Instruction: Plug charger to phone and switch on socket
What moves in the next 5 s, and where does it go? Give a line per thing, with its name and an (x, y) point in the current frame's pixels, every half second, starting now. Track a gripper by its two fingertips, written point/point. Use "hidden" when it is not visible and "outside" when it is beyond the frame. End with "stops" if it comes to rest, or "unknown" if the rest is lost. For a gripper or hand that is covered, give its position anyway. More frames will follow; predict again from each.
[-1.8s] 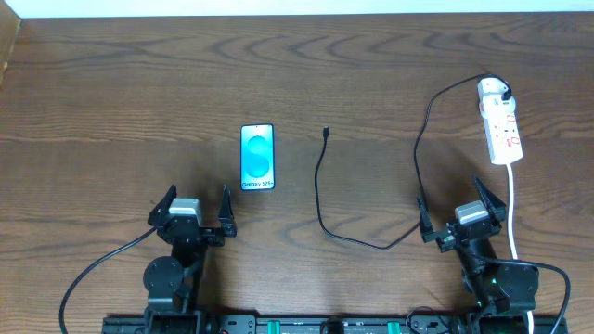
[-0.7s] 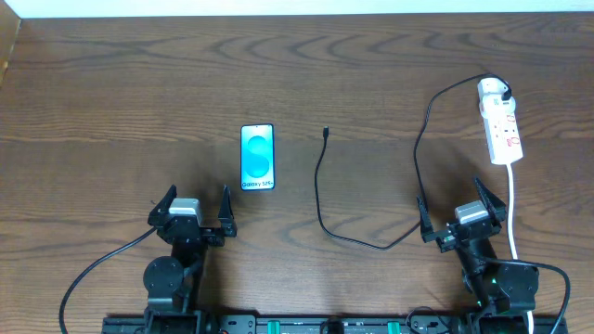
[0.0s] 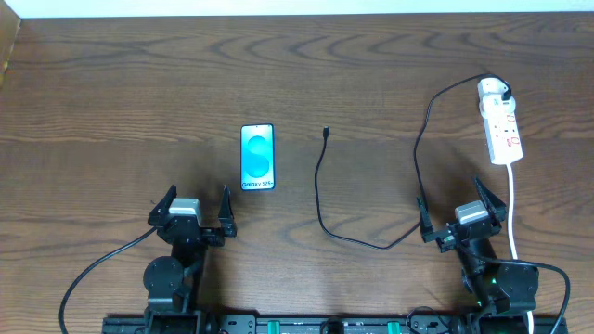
robot's left gripper: (177, 187)/(226, 189) (178, 187)/(226, 189) (177, 187)/(224, 187) (175, 189)/(222, 187) (165, 154)/(215, 150) (183, 124)/(229, 118) (210, 107)/(254, 102) (237, 134)/(276, 135) (235, 148)/(274, 147) stops

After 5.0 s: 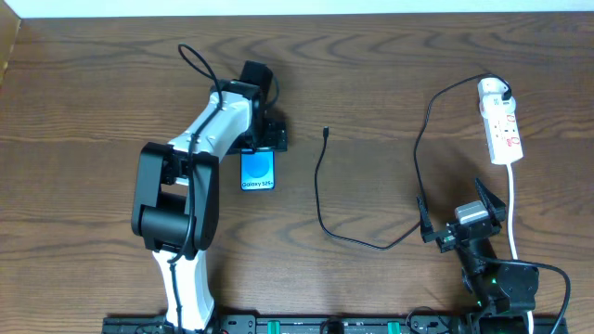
robot's left gripper: (238, 149)/(277, 148) (241, 149)/(280, 148) (240, 153)/(279, 151) (236, 156)/(275, 152) (235, 156)/(273, 153) (237, 158)/(270, 154) (237, 169)/(270, 165) (236, 170)/(271, 167) (238, 166)/(270, 163) stops

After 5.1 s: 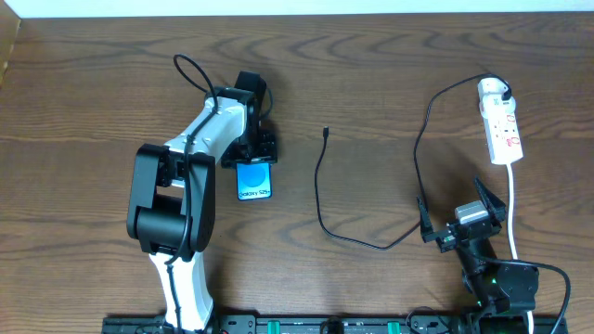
robot's left gripper: (239, 166)/(268, 163) (239, 169)/(268, 167) (240, 173)/(269, 171) (247, 167)/(276, 163) (254, 164)/(281, 154) (242, 163)/(270, 155) (244, 166)/(272, 161) (243, 167)/(272, 162) (241, 171)/(276, 167) (243, 172)/(273, 168) (238, 175)/(268, 170)

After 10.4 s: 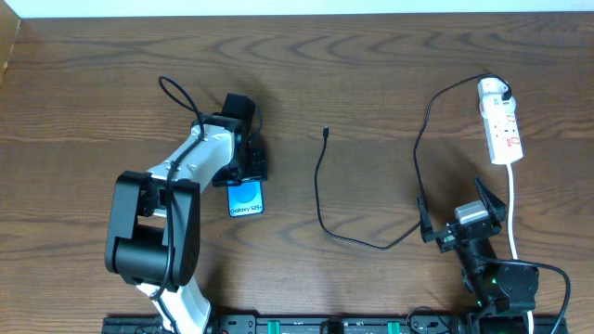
blue-screen Galaxy phone: (243, 183) (253, 187) (264, 185) (275, 163) (286, 133) (291, 117) stops
robot's left gripper: (230, 181)/(259, 178) (238, 188)/(266, 183) (253, 187)/(278, 177) (266, 168)/(284, 154) (276, 134)/(289, 119) (284, 122)/(291, 102) (288, 126)/(293, 101) (289, 128)/(291, 98) stops

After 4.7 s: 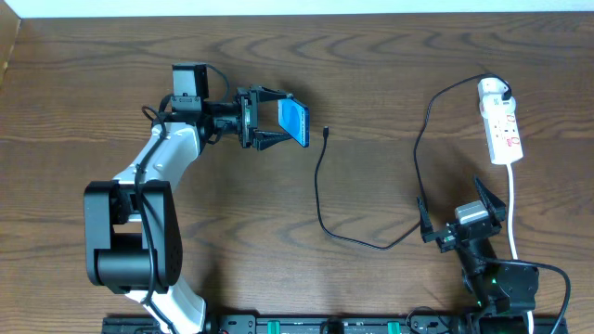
blue-screen Galaxy phone: (293, 119) (294, 118) (293, 116) (291, 114) (287, 113) (284, 113) (282, 114) (280, 115) (285, 115) (290, 114) (299, 119)
robot's left gripper: (291, 130)/(291, 98) (292, 131)/(292, 99) (290, 126)/(292, 96) (282, 119)/(291, 100) (277, 116)/(288, 102) (277, 118)/(287, 99) (276, 120)/(283, 95) (275, 121)/(280, 93) (276, 121)/(280, 93) (285, 124)/(289, 96) (292, 127)/(297, 98)
robot's right gripper: (421, 198)/(471, 179) (421, 198)/(471, 179) (421, 198)/(471, 179) (421, 198)/(471, 179) (420, 198)/(471, 179) (418, 196)/(465, 178) (398, 170)/(437, 146) (354, 142)/(381, 118) (337, 129)/(364, 113) (300, 134)/(326, 123) (301, 126)/(316, 121)

